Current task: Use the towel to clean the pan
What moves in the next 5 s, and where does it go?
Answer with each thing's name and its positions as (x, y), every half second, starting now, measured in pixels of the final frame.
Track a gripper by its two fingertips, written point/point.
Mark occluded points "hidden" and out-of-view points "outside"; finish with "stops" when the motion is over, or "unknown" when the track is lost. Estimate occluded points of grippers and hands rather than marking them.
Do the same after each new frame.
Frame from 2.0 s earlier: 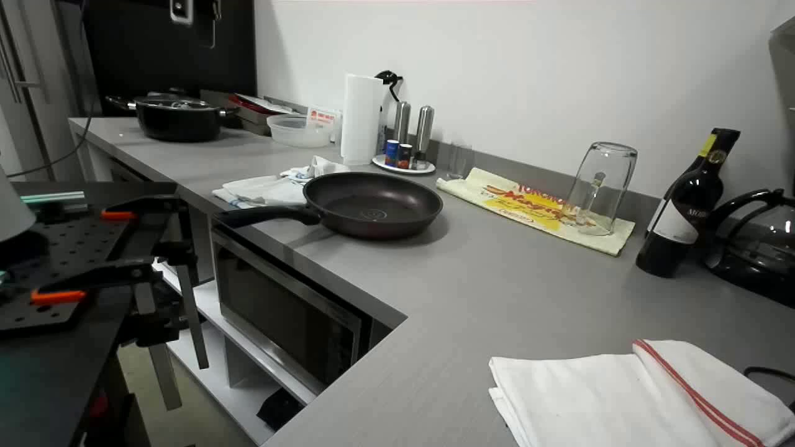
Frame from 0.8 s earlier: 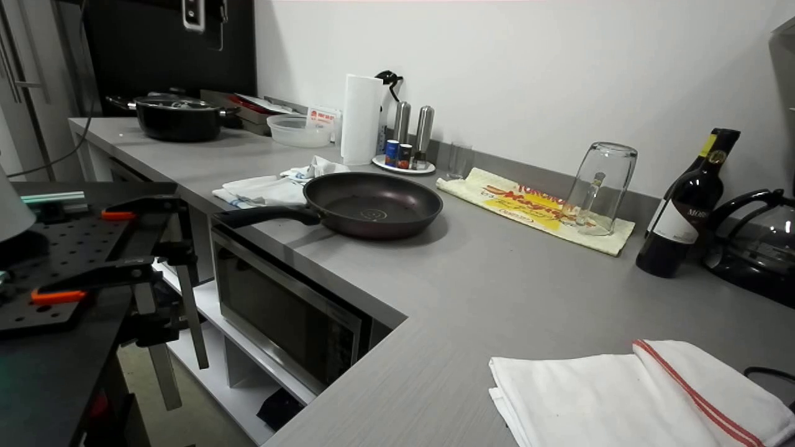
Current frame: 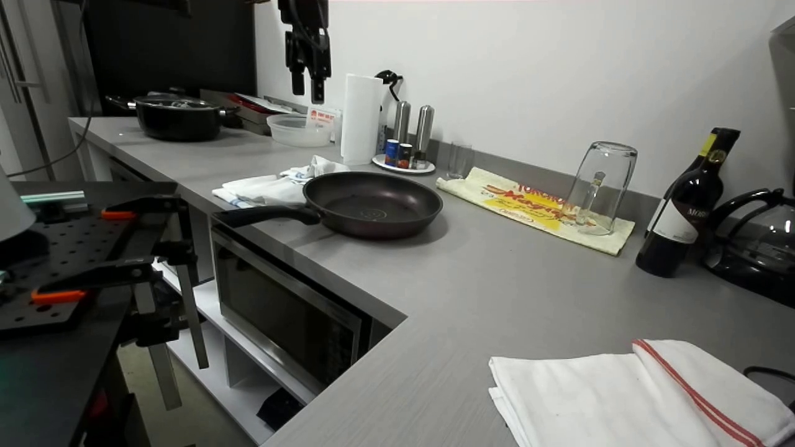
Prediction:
small white towel: (316, 171) (316, 171) (316, 171) (316, 171) (316, 171) (316, 171) (314, 171) (312, 172) (311, 169) (312, 153) (341, 149)
gripper: (319, 105)/(300, 98) (350, 137)/(324, 125) (359, 148)/(333, 135) (357, 154)/(335, 141) (348, 161)/(329, 147) (340, 174)/(322, 160) (327, 176)/(311, 160) (318, 180)/(309, 170) (313, 179)/(311, 177) (310, 150)/(308, 149) (336, 140)/(334, 139)

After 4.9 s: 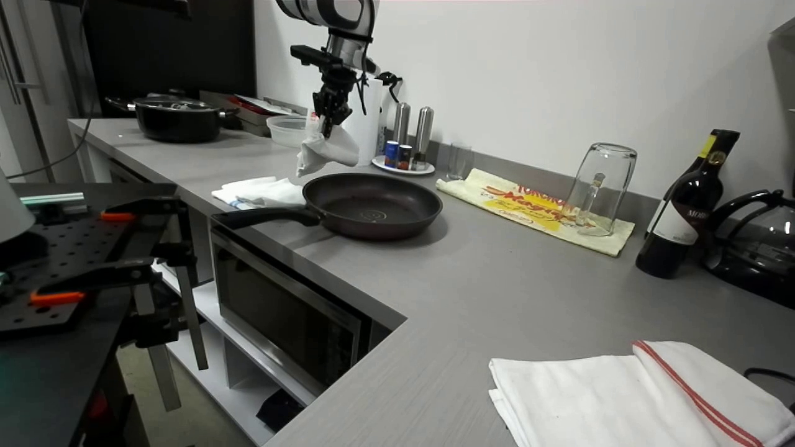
small white towel: (325, 147) (382, 155) (411, 174) (421, 201) (426, 206) (429, 210) (429, 210) (417, 210) (400, 209) (381, 205) (360, 197)
gripper: (324, 139)/(322, 138) (380, 141)/(377, 141) (405, 161)/(402, 160) (412, 196)/(410, 196) (421, 208)/(419, 208) (425, 217)/(423, 217) (425, 219)/(423, 220) (409, 225)/(407, 225) (397, 217)/(395, 218) (376, 210)/(374, 209) (353, 201)/(353, 199)

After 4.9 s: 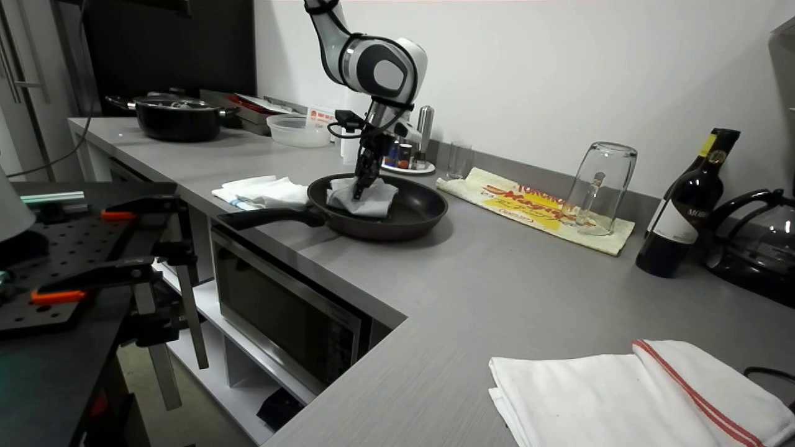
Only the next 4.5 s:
small white towel: (361, 197) (353, 192) (353, 169) (346, 149) (309, 144) (309, 153) (309, 162) (311, 170) (316, 171) (317, 171)
gripper: (356, 202)/(355, 201) (346, 196)/(346, 195) (356, 182)/(356, 180) (344, 131)/(343, 130) (306, 132)/(304, 131) (320, 150)/(318, 149) (328, 159)/(326, 159) (319, 161)/(312, 157) (307, 151)/(291, 143) (287, 121)/(274, 115)

